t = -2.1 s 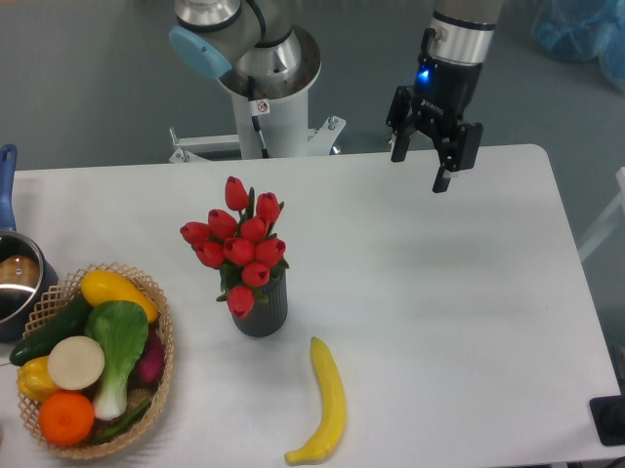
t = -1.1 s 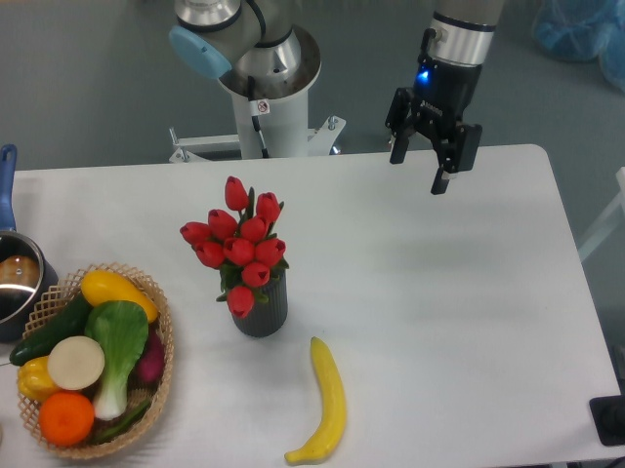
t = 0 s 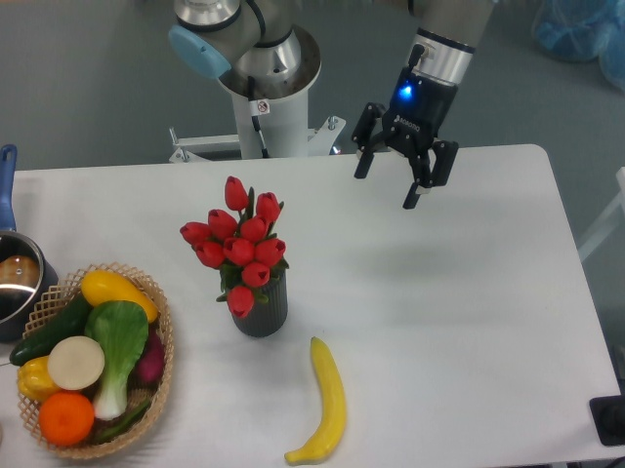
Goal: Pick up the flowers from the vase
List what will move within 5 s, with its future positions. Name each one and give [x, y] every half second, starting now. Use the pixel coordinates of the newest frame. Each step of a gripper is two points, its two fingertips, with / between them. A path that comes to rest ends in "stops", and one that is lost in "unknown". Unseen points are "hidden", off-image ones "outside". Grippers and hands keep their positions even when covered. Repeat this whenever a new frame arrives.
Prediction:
gripper: [404, 206]/[360, 178] [391, 214]/[342, 187] [383, 220]/[328, 190] [347, 235]/[298, 201] [313, 270]/[270, 229] [288, 272]/[247, 229] [280, 273]/[240, 229] [280, 264]/[241, 222] [281, 263]/[243, 221] [271, 273]/[234, 229] [272, 273]/[235, 229]

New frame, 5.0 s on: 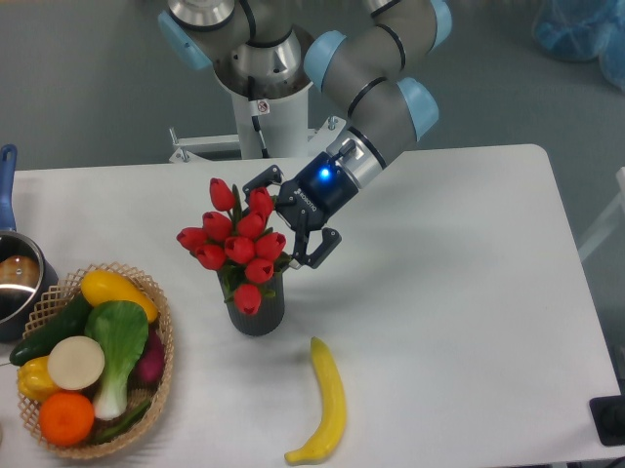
red tulip bouquet: [238, 245] [238, 245] [238, 245] [238, 245] [238, 245] [235, 247] [233, 245] [232, 243] [232, 232] [235, 218] [238, 204]
gripper: [272, 273]/[235, 229] [273, 278]/[236, 233] [260, 283]/[225, 237] [258, 286]/[224, 240] [256, 289]/[222, 243] [247, 285]/[223, 253] [243, 281]/[225, 258] [241, 279]/[225, 259] [235, 273]/[220, 252] [237, 260]/[220, 239] [240, 249]/[222, 228]

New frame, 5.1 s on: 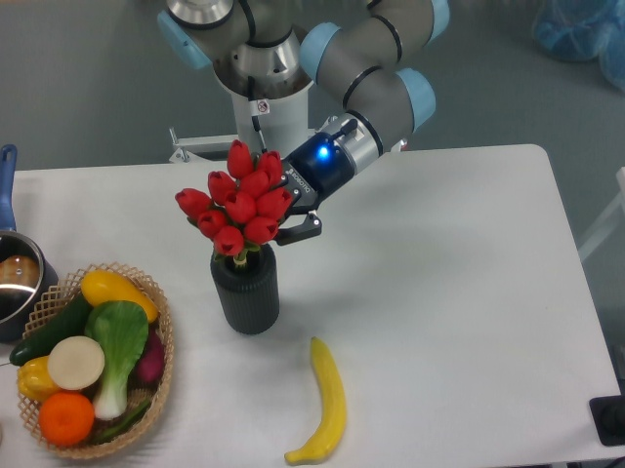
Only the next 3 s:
red tulip bouquet: [238, 203] [245, 184] [259, 166] [270, 150] [279, 140] [293, 134] [319, 132]
gripper: [240, 249]/[221, 227] [238, 231]/[218, 208] [259, 216]/[238, 193] [258, 202]/[236, 177] [259, 190]/[237, 163] [272, 184]/[249, 158] [298, 184]/[274, 158]

